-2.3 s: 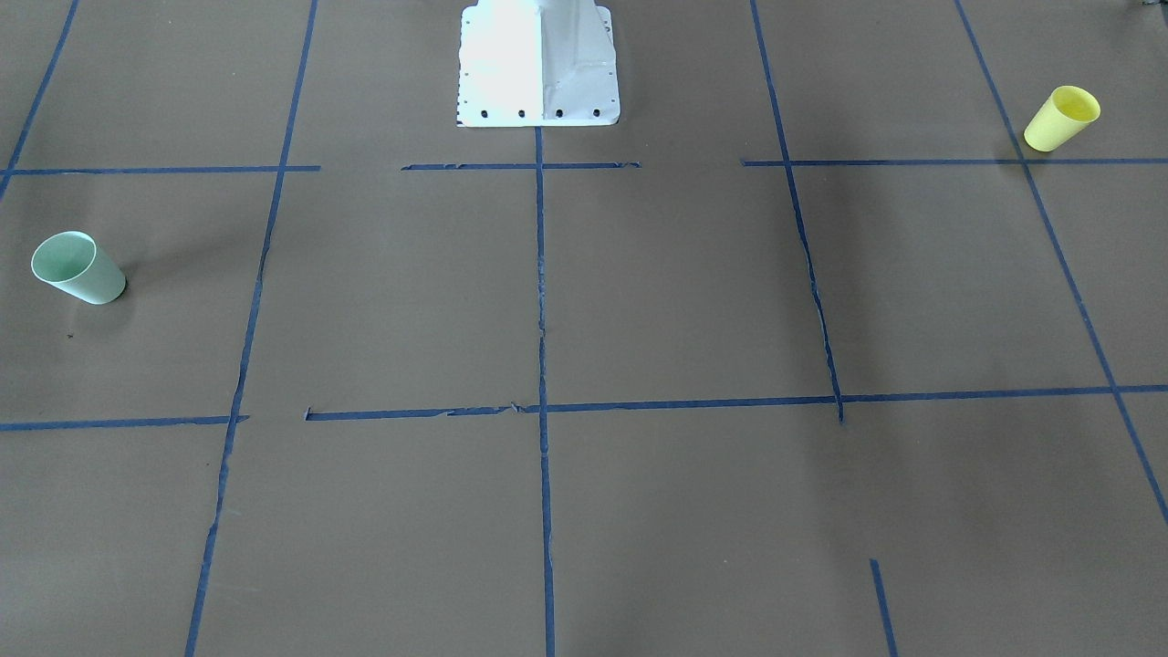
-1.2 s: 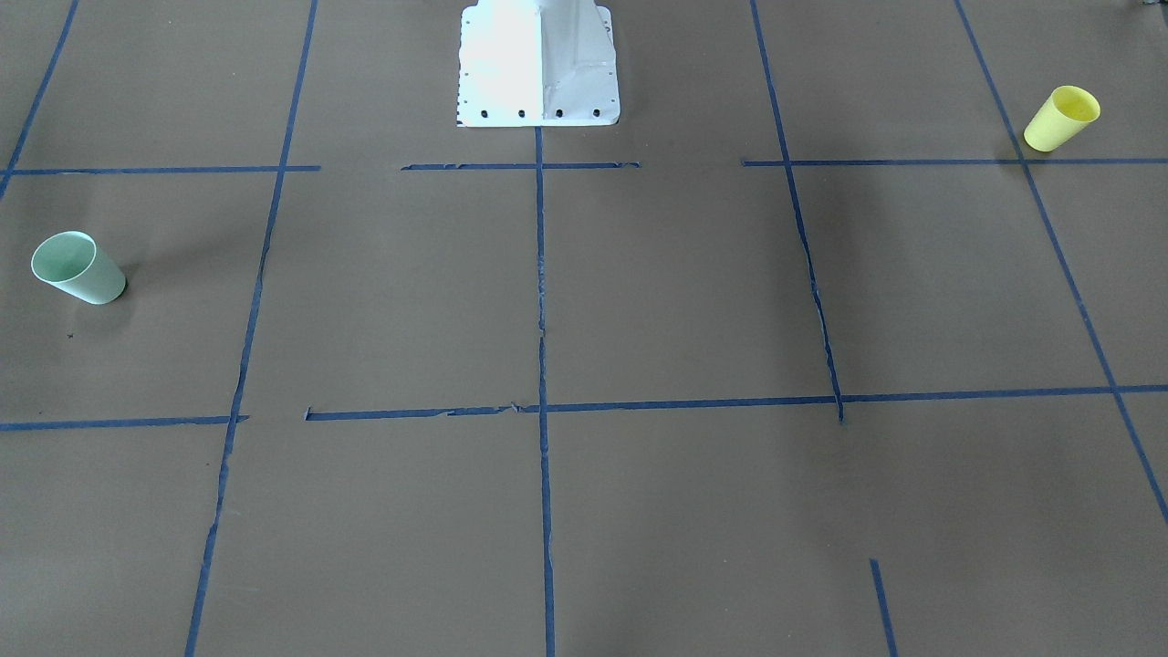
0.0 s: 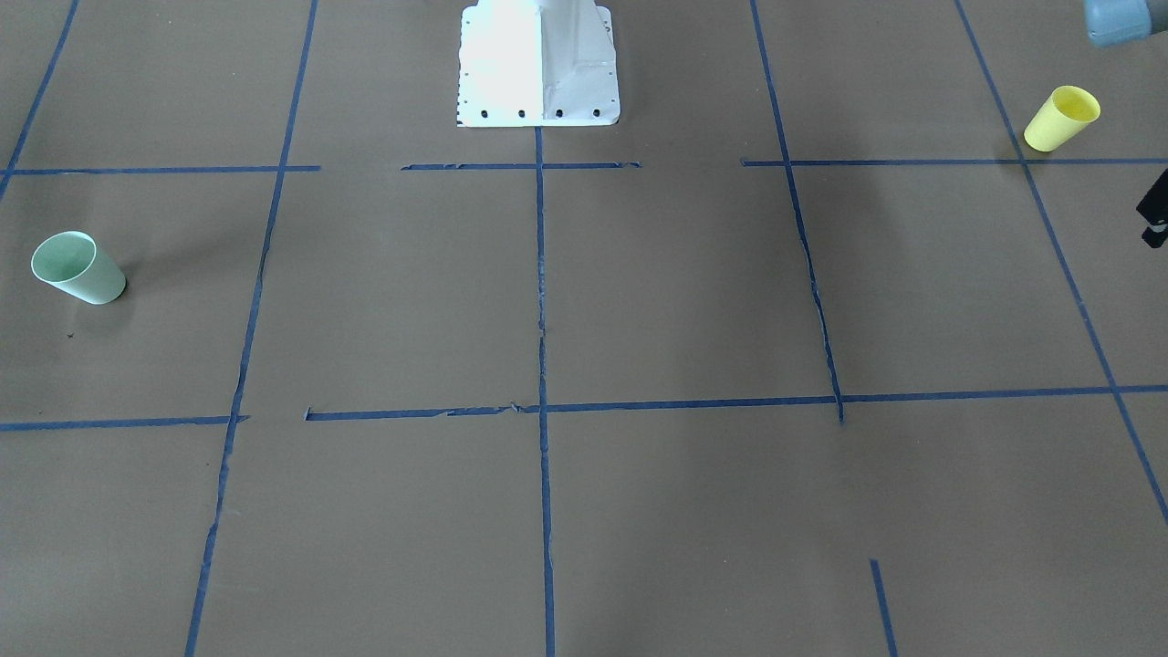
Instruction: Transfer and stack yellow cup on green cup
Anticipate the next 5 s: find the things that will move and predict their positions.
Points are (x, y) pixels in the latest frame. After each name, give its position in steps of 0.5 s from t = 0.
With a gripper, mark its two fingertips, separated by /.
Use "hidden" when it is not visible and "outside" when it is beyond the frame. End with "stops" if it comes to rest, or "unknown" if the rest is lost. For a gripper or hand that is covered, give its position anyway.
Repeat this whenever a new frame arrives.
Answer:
robot's left gripper: outside/(1154, 243) outside/(1124, 213) outside/(1128, 198) outside/(1149, 179) (1147, 108)/(1128, 163) (1105, 91)/(1104, 145) (1035, 86)/(1044, 135) (1022, 89)/(1039, 133) (1020, 97)/(1038, 140) (1037, 96)/(1055, 140) (1050, 100)/(1068, 143)

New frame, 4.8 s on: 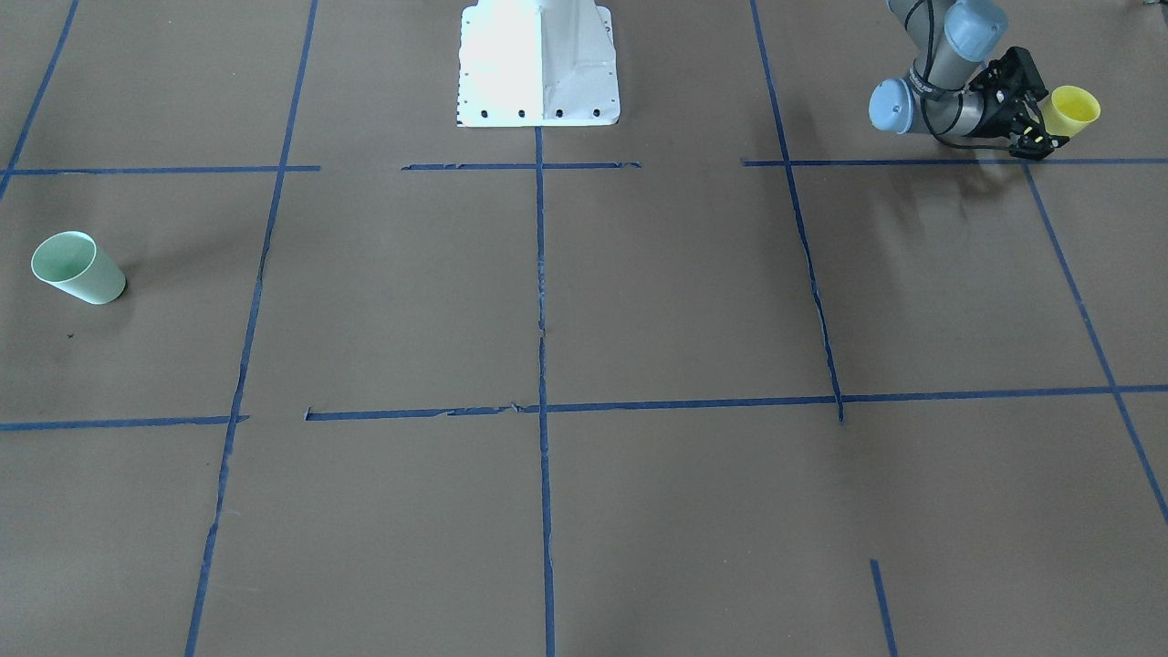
yellow cup: (1062, 117) (1063, 118) (1064, 118) (1075, 116) (1091, 113) hidden hidden hidden hidden hidden hidden
robot's left gripper: (1048, 98)/(1067, 141) (1054, 102)/(1073, 144) (1060, 105)/(1078, 147) (1071, 108)/(1086, 143) (1088, 106)/(1100, 140) (1142, 118)/(1151, 156) outside outside outside (1152, 414)/(1125, 445) (996, 469)/(951, 493)

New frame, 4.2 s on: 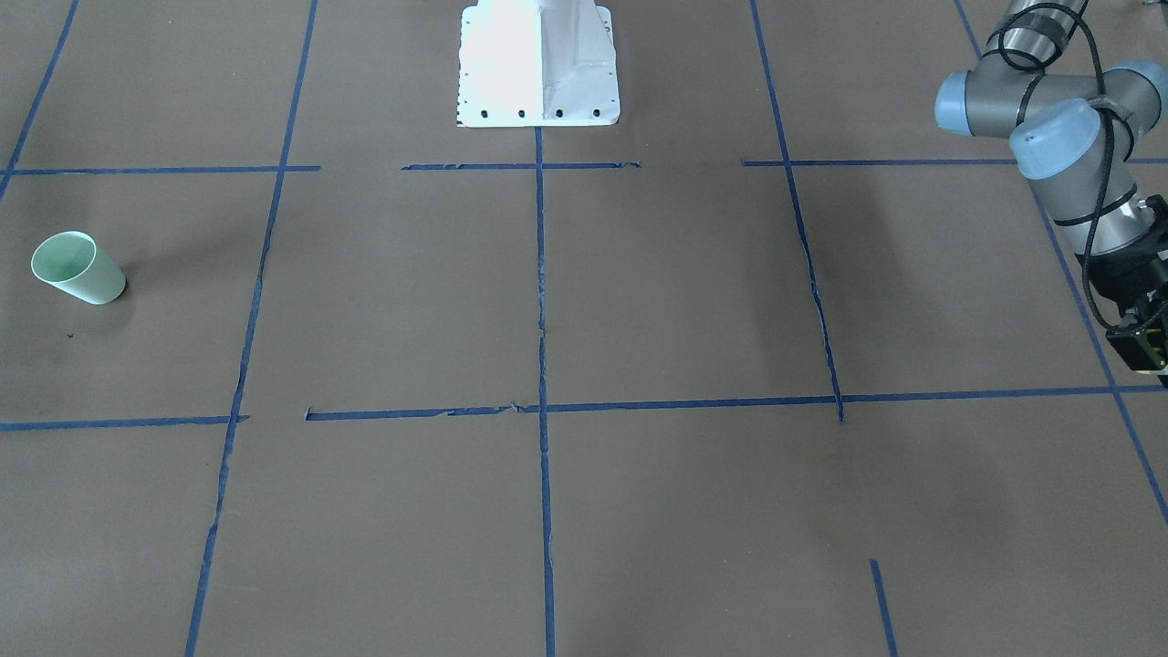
yellow cup: hidden hidden hidden (778, 432) (681, 404) (583, 375) (517, 354) (514, 350) stops
robot's left gripper: outside (1109, 441)/(1079, 471) (944, 472)/(892, 490) (785, 452)/(726, 459) (636, 405)/(577, 405) (559, 388)/(501, 389) (550, 384)/(494, 385) (546, 379)/(489, 380) stops
robot's right gripper: outside outside outside outside outside outside (66, 318)/outside (227, 325)/(139, 341) (392, 357)/(301, 365) (496, 356)/(407, 359) (511, 343)/(432, 346)

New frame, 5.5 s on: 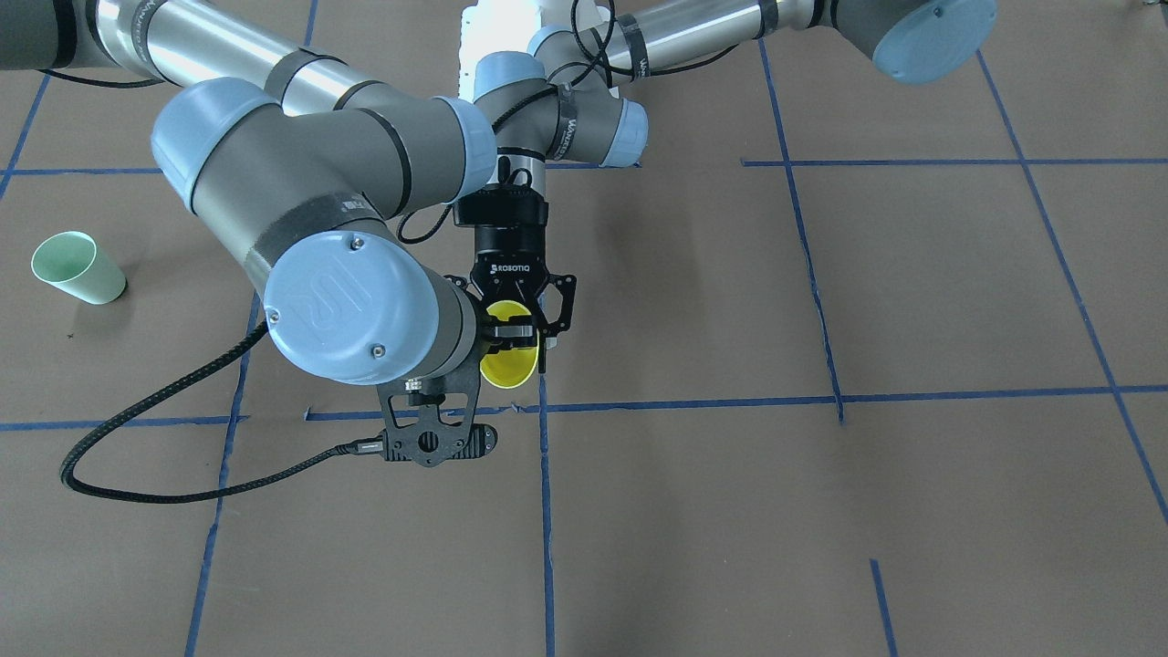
yellow cup: (509, 343) (509, 342) (509, 342) (510, 341) (511, 341) (513, 339) (515, 338) (526, 329) (505, 337) (420, 377) (336, 418)
robot's left gripper: (539, 372)/(483, 372) (538, 371)/(482, 371) (538, 371)/(483, 371) (540, 371)/(484, 371) (540, 371)/(484, 371) (540, 371)/(484, 371) (556, 363)/(476, 363) (565, 365)/(487, 365) (568, 362)/(492, 362) (579, 363)/(504, 362) (611, 378)/(532, 374)
robot's right gripper: (506, 341)/(445, 343) (503, 338)/(461, 340) (494, 340)/(457, 341) (489, 342)/(455, 343) (486, 340)/(463, 341) (476, 339)/(472, 339) (475, 338)/(471, 339) (481, 330)/(478, 330) (487, 328)/(483, 329) (424, 365)/(420, 365) (291, 418)/(287, 418)

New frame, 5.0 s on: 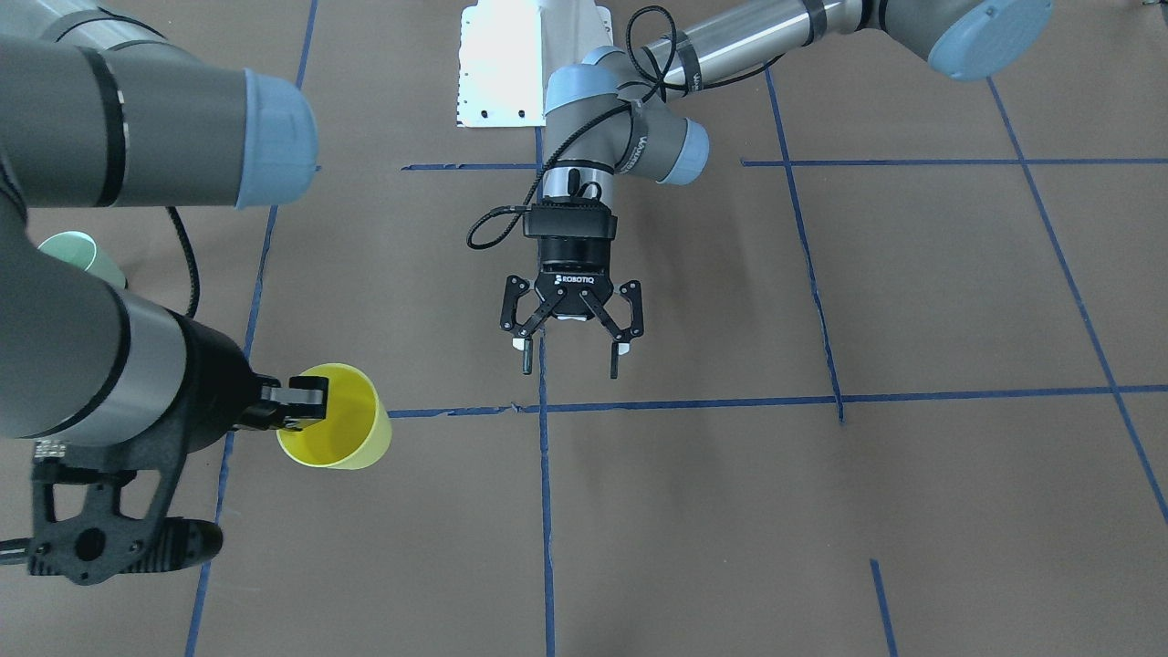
yellow cup: (336, 418) (254, 355) (173, 292) (104, 241) (59, 215) (29, 205) (29, 229) (32, 237) (39, 240) (51, 249) (63, 258)
robot's left gripper: (611, 378)/(532, 374) (704, 408)/(620, 399) (816, 445)/(734, 438) (909, 430)/(829, 420) (964, 379)/(888, 365) (972, 355)/(897, 341) (971, 352)/(896, 338) (971, 351)/(895, 337) (970, 351)/(895, 337) (969, 351)/(894, 336) (995, 347)/(919, 329)
robot's right gripper: (291, 418)/(287, 418) (173, 397)/(169, 398) (112, 305)/(108, 306) (52, 224)/(48, 225) (1, 188)/outside outside outside outside (0, 235)/outside (24, 227)/outside outside

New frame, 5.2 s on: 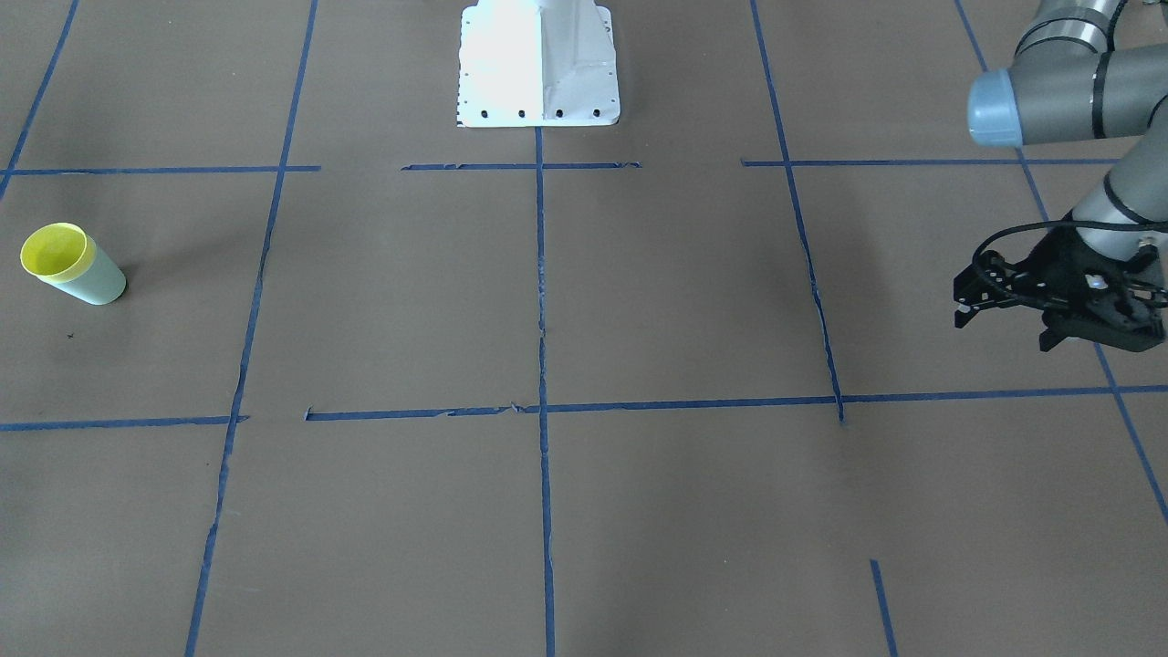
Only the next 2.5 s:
robot's left gripper: (1032, 345)/(955, 323) outside/(1134, 284) outside outside stops

